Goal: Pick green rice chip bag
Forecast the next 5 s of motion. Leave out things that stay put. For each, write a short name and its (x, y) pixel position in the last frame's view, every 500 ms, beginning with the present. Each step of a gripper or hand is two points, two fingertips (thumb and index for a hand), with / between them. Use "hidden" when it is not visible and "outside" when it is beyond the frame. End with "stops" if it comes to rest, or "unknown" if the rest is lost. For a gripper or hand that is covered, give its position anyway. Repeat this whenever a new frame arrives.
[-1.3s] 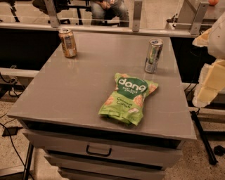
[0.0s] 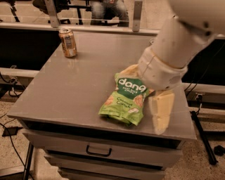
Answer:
green rice chip bag: (128, 99) (128, 99) (128, 99) (128, 99) (128, 99) (128, 99) (128, 99) (128, 99) (130, 99) (133, 99) (135, 99)
robot gripper: (120, 73)/(158, 134) (112, 78)/(159, 127) (104, 82)/(159, 121) (99, 84)/(159, 114) (97, 86)/(160, 111) (100, 83)/(162, 102) (103, 83)/(161, 98) (107, 85)/(160, 97) (112, 87)/(159, 98) (118, 89)/(157, 98) (122, 90)/(154, 98)
human hand on the left: outside outside (100, 9)/(98, 15) (102, 8)/(100, 13) (104, 6)/(102, 10) stops
human hand on the right: outside outside (117, 2)/(119, 6) (111, 1)/(113, 4) outside outside outside (113, 1)/(115, 3) stops

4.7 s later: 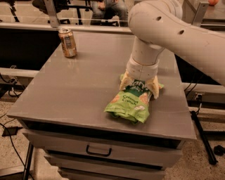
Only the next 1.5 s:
robot gripper: (120, 89)/(156, 98) (122, 90)/(154, 98) (120, 88)/(152, 96) (118, 86)/(150, 94)

